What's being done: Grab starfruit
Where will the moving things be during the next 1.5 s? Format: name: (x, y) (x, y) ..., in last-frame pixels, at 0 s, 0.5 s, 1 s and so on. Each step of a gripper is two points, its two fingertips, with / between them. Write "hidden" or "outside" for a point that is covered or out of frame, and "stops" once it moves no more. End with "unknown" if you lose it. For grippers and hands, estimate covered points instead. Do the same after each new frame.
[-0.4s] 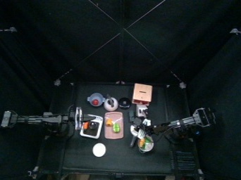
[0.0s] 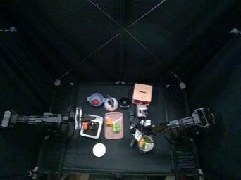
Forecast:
robot's right gripper: (130, 132)/(131, 129) (122, 131)/(125, 127) (119, 131)/(124, 125) (116, 129)/(121, 124)

